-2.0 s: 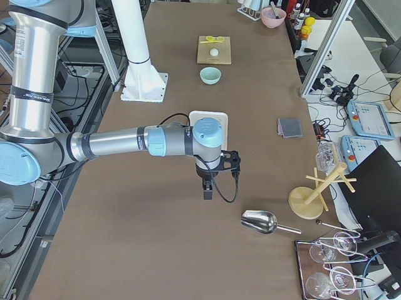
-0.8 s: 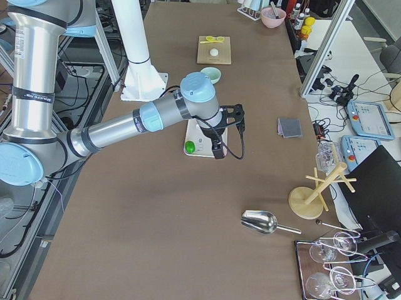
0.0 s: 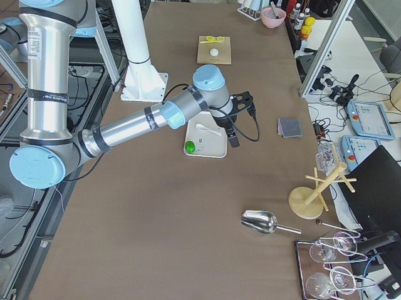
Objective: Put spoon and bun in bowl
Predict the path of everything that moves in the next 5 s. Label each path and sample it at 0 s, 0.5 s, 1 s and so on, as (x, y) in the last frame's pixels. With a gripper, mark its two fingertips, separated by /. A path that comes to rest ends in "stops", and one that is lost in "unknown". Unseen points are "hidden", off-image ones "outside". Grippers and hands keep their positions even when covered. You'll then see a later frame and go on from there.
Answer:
white spoon: (207, 129) (207, 129) (207, 129) (207, 129) (207, 129) (209, 123) (211, 116) (208, 94) (208, 84) (210, 78) (212, 79)
robot's left gripper: outside outside outside/(229, 2) outside/(229, 2) stops
robot's right gripper: (231, 128)/(237, 146) (227, 122)/(227, 139) (221, 122)/(218, 135) (215, 123)/(212, 132) (214, 128)/(211, 136) (213, 130)/(213, 132) (216, 117)/(215, 119) (213, 97)/(212, 98) (213, 80)/(211, 82) (211, 76)/(209, 78) (213, 74)/(212, 76)

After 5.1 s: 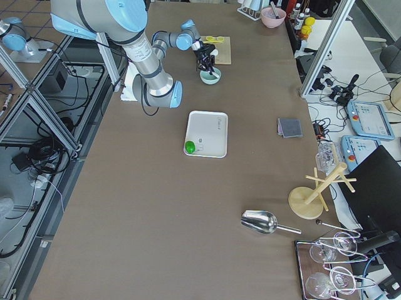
robot's left gripper: outside/(226, 4) (231, 0)/(226, 4) (227, 16)/(223, 19) (224, 34)/(219, 38) (220, 46)/(214, 50) (217, 51)/(215, 53) (218, 53)/(217, 53) (217, 61)/(217, 61) (215, 68)/(212, 69) (216, 63)/(211, 66) (227, 43)/(222, 48)
robot's right gripper: (214, 74)/(212, 76) (220, 71)/(213, 78) (225, 71)/(218, 80) (227, 80)/(224, 91) (228, 94)/(229, 107) (228, 98)/(230, 111) (228, 98)/(230, 111) (228, 98)/(230, 112) (228, 99)/(230, 112) (228, 100)/(230, 113) (231, 117)/(235, 131)

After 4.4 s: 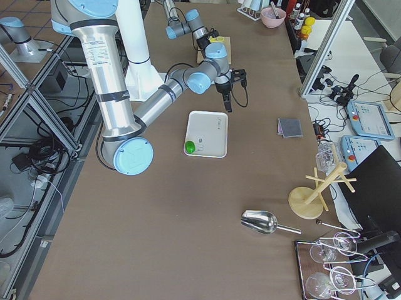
robot's left gripper: (215, 64)/(211, 67) (226, 46)/(221, 51) (231, 20)/(225, 25) outside/(224, 4) outside/(218, 0) outside stops
robot's right gripper: (228, 100)/(230, 113) (231, 113)/(234, 127) (228, 143)/(233, 160) (210, 177)/(216, 196) (206, 193)/(210, 213) (204, 189)/(206, 210) (203, 189)/(204, 211) (201, 186)/(201, 207) stops

